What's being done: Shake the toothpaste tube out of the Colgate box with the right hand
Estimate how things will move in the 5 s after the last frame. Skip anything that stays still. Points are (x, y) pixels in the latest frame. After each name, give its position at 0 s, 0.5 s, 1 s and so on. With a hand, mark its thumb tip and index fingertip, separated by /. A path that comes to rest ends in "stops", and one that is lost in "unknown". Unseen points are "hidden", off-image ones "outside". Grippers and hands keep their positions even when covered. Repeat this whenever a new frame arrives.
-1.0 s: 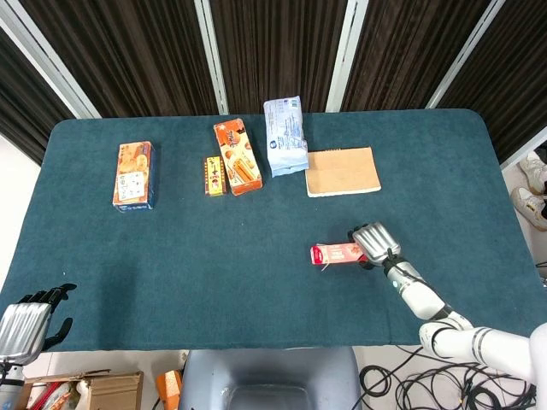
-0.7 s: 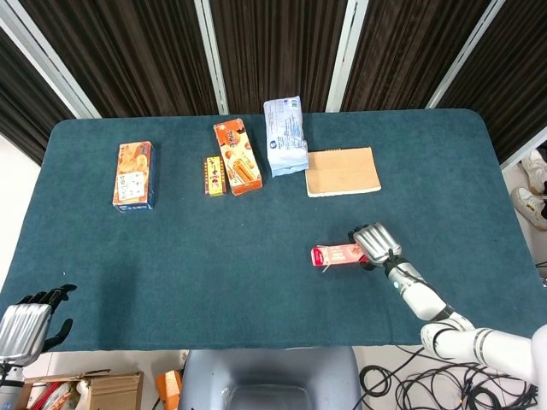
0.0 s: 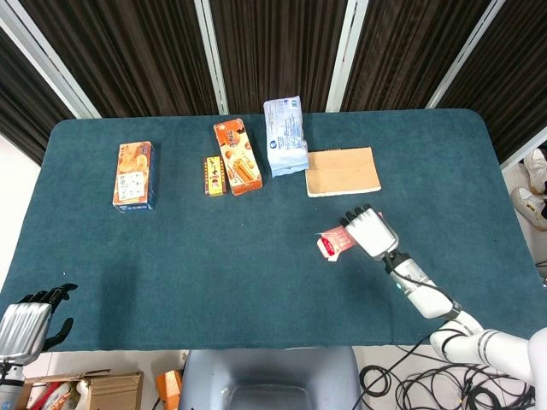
pink and red Colgate box: (352, 234) (356, 226) (347, 225) (340, 222) (357, 208) (378, 204) (366, 230) (375, 258) (365, 275) (361, 274) (360, 274)
right robot hand: (358, 247)/(341, 222) (362, 235)/(341, 220) (361, 225)/(340, 214) (355, 222)/(335, 213) (373, 209)/(352, 198) (390, 209)/(368, 193) (371, 239)/(350, 219) (377, 269)/(363, 243) (369, 285)/(353, 257) (368, 282)/(350, 240) (416, 287)/(415, 237)

